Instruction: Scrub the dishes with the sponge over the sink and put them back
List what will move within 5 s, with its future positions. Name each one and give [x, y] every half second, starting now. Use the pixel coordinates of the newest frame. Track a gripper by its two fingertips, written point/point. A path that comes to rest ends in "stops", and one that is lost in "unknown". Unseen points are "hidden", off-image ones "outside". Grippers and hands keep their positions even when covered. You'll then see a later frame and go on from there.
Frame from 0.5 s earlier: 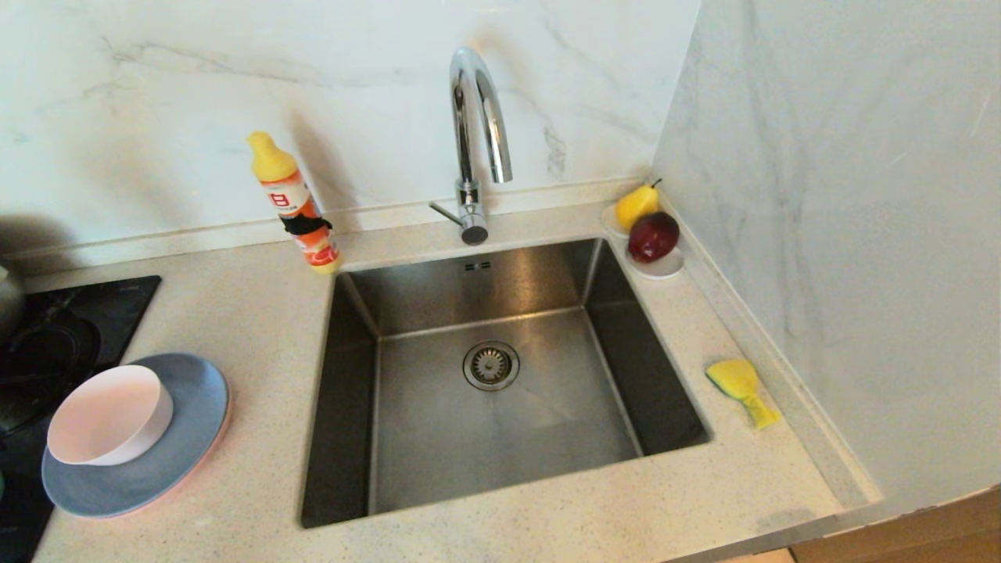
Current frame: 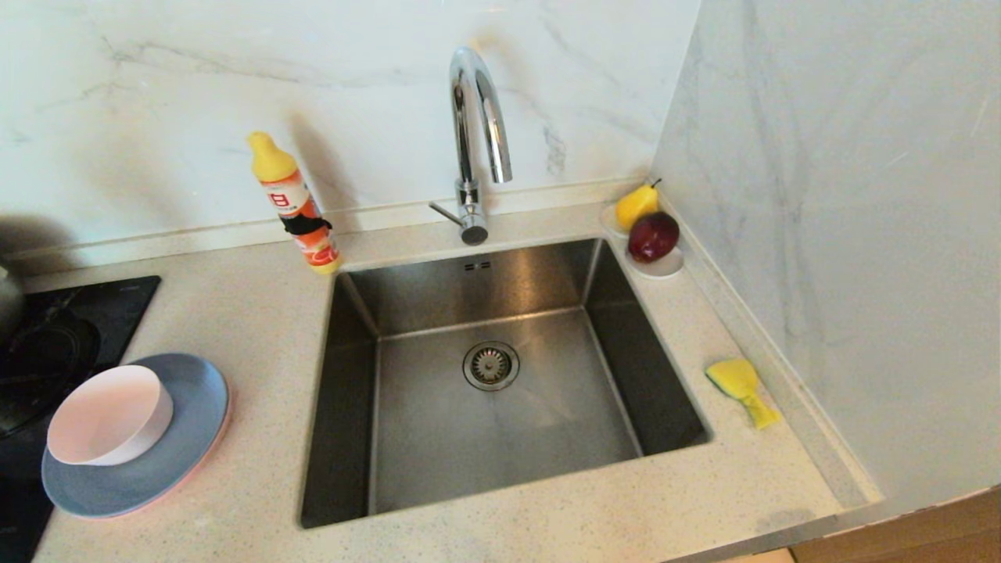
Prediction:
teal bowl: hidden hidden hidden [7, 406] [66, 392] [96, 390] [95, 401] [93, 412] [94, 418] stops
robot's left gripper: outside outside outside [29, 370]/[30, 369] [119, 360]/[121, 360] [151, 356]/[152, 356] [155, 358]/[156, 358] [137, 381]/[139, 381] [135, 403]/[136, 403] [106, 405]/[161, 385] [90, 302]/[140, 284]

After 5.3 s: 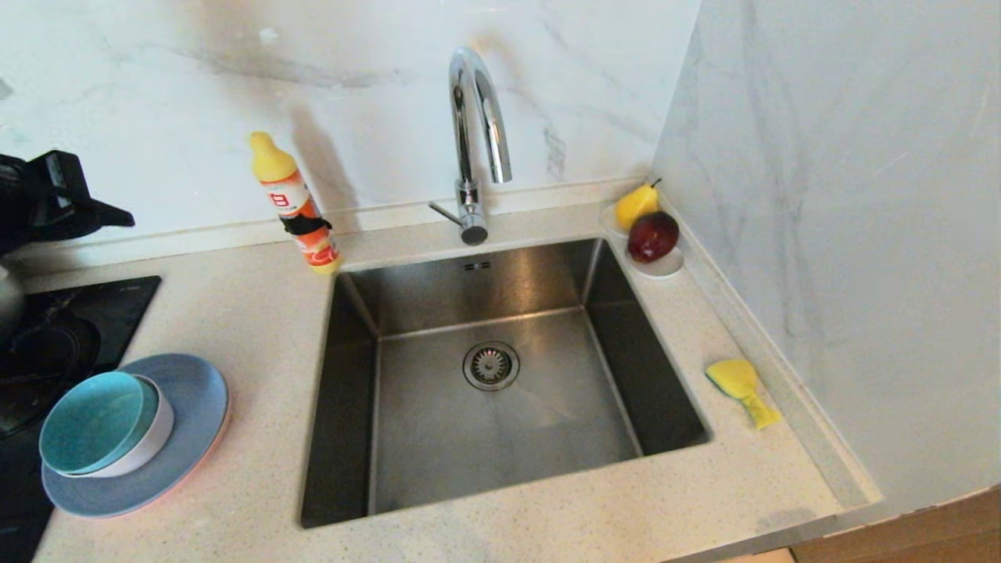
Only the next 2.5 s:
robot's left gripper: [119, 217]/[120, 217] [157, 186]/[158, 186] [30, 407]/[31, 407] outside outside outside

